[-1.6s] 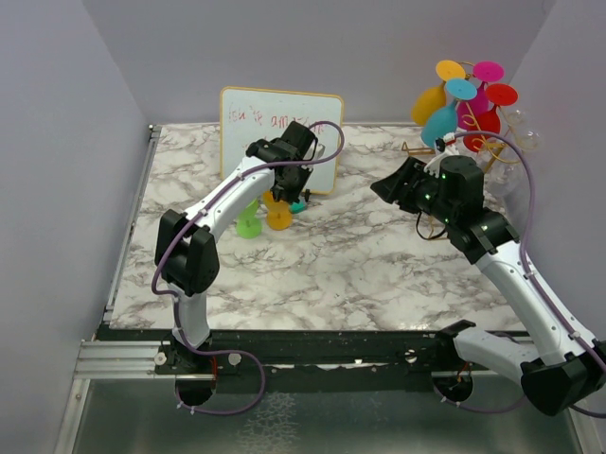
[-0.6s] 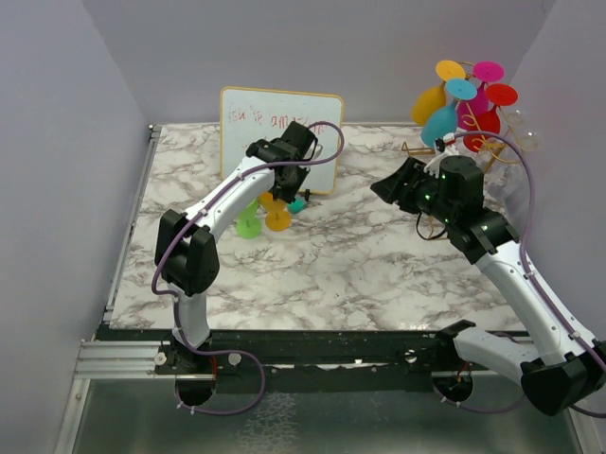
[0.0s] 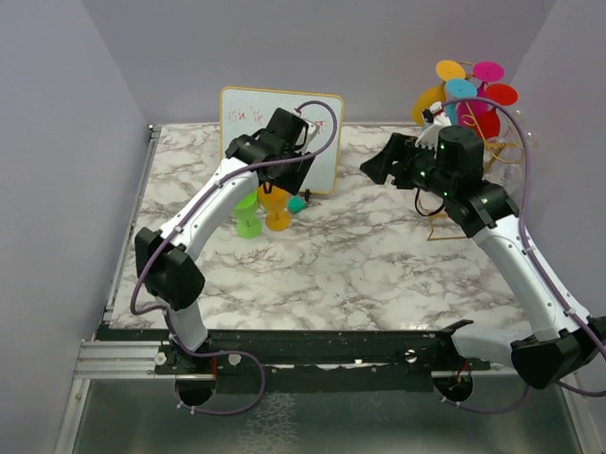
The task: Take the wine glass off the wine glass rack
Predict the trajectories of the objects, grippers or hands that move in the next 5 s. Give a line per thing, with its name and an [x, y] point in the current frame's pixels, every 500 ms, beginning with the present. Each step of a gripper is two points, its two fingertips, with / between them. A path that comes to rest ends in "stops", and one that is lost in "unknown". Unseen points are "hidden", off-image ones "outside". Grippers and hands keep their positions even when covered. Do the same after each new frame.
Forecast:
blue wine glass: [446, 115] [446, 115] [446, 115] [446, 115] [446, 115] [446, 115] [446, 115] [443, 116] [437, 113] [429, 107] [427, 102]
robot's left gripper: [274, 177]/[295, 187] [277, 165]/[310, 178] [302, 175]/[330, 188] [300, 179]/[327, 193] stops
robot's right gripper: [363, 165]/[387, 167] [384, 124]/[417, 124] [409, 95]/[447, 94] [431, 90]/[462, 87] [439, 84]/[466, 79] [443, 91]/[466, 87] [446, 89]/[465, 86] [448, 87]/[461, 84] [451, 84]/[457, 83] [457, 80]/[459, 79] [458, 77]/[459, 77]

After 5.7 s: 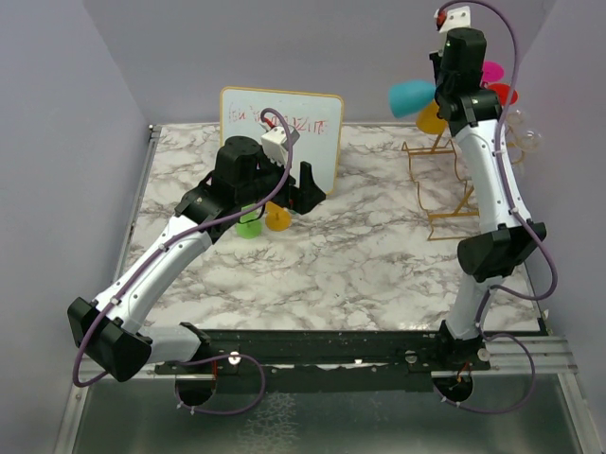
blue wine glass: [424, 96] [416, 97] [398, 101] [371, 131] [343, 168] [336, 177] [334, 179] [333, 182] [332, 185] [330, 191] [304, 214]
robot's left gripper: [298, 181]/[325, 195] [295, 179]/[324, 191] [293, 174]/[323, 185] [291, 170]/[321, 180] [303, 168]/[330, 180] [321, 183]/[337, 192] [326, 188]/[333, 193] [329, 190]/[329, 191] [328, 194]/[328, 194] [327, 192]/[327, 192] [317, 223]/[317, 223]
robot's right gripper: [457, 72]/[458, 72] [449, 74]/[450, 73] [435, 79]/[436, 78] [406, 110]/[407, 110] [375, 158]/[376, 158] [369, 169]/[369, 169] [366, 172]/[366, 172] [364, 176]/[366, 177] [362, 183]/[367, 186] [364, 181]/[382, 189] [379, 170]/[401, 179]

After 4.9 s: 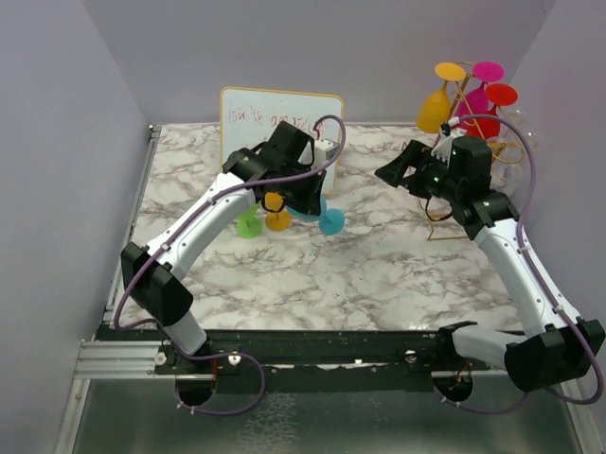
blue wine glass: [313, 208] [268, 237] [243, 239] [233, 241] stops
robot's left gripper: [320, 213]/[320, 213] [279, 241]/[279, 241] [256, 240]/[256, 240] [247, 242]/[247, 242] [240, 237]/[248, 238] [233, 221]/[252, 224] [231, 198]/[257, 202] [282, 192]/[311, 201] [288, 196]/[317, 206] [286, 199]/[315, 209] [285, 201]/[313, 211]
robot's right gripper: [378, 171]/[400, 180] [386, 164]/[409, 173] [391, 158]/[416, 166] [391, 159]/[416, 167] [391, 161]/[416, 169] [387, 162]/[412, 170] [388, 143]/[415, 149] [406, 101]/[438, 105] [423, 57]/[453, 56] [419, 74]/[445, 69] [434, 71]/[458, 67]

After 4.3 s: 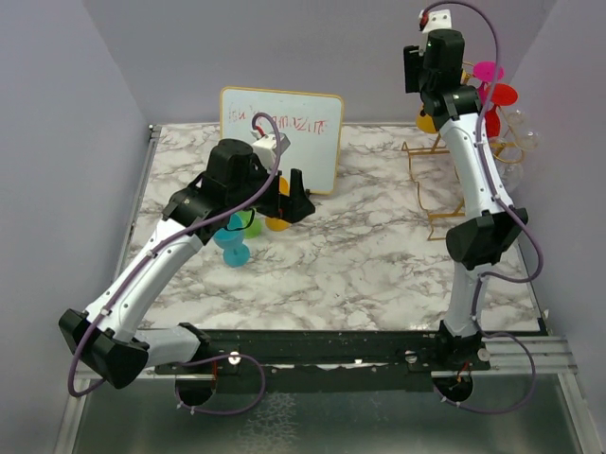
yellow-orange wine glass: [438, 99] [438, 99] [438, 99] [438, 99] [438, 99] [438, 99] [438, 99] [432, 96] [427, 91] [421, 85] [420, 86]
robot's right gripper: [416, 74]/[443, 70] [430, 73]/[454, 68] [432, 72]/[455, 67] [430, 72]/[451, 67] [431, 70]/[451, 66] [431, 73]/[447, 69] [434, 72]/[445, 69] [438, 67]/[442, 66] [442, 63]/[444, 63] stops

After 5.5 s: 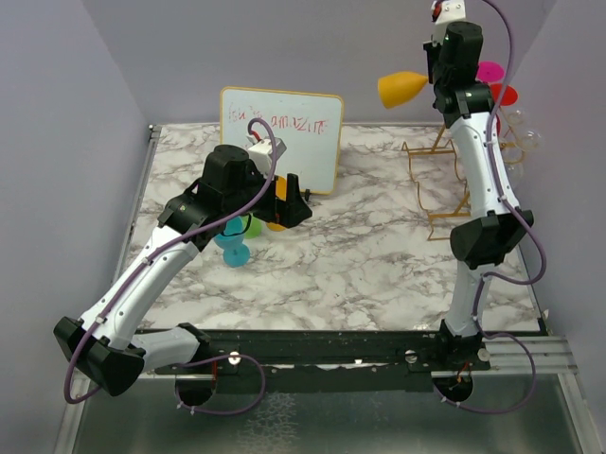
yellow-orange wine glass: [414, 85] [411, 83] [402, 78] [386, 97] [360, 144] [343, 182] [344, 188] [345, 193] [346, 198] stops
robot's left gripper: [283, 202]/[312, 212] [284, 202]/[312, 212] [284, 198]/[313, 207] [280, 188]/[310, 196] [283, 185]/[312, 192] [301, 184]/[325, 193] [323, 200]/[334, 204] [331, 202]/[331, 202] [331, 201]/[331, 201] [327, 200]/[336, 204] [337, 204]/[347, 211]
robot's right gripper: [443, 60]/[444, 59] [442, 58]/[443, 57] [438, 54]/[439, 53] [422, 71]/[423, 71] [396, 121]/[397, 121] [379, 166]/[379, 167] [376, 179]/[376, 180] [374, 181]/[374, 182] [372, 190]/[377, 191] [372, 197]/[373, 197] [370, 203]/[370, 203]

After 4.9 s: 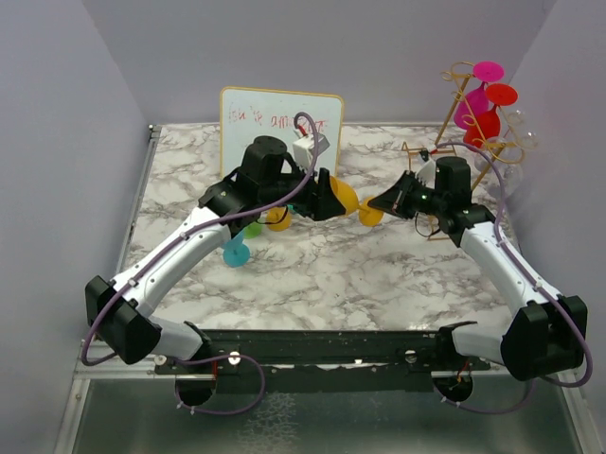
yellow-orange wine glass: [347, 201] [347, 202] [345, 204] [344, 205] [339, 206] [328, 207] [316, 208] [310, 207] stops
robot's left gripper: [334, 203]/[345, 210] [337, 203]/[343, 208] [341, 207]/[342, 208] [342, 209]/[342, 209] [340, 209]/[340, 209] [332, 212]/[332, 212] [323, 216]/[323, 216] [321, 216]/[321, 216] [318, 210]/[318, 210] stops
robot's right gripper: [370, 203]/[371, 203] [369, 204]/[370, 204] [367, 206]/[368, 206] [367, 206]/[368, 207] [363, 206]/[369, 209] [363, 206]/[376, 212] [369, 197]/[383, 203] [391, 182]/[409, 188] [387, 189]/[405, 196] [387, 191]/[406, 198] [380, 197]/[398, 204]

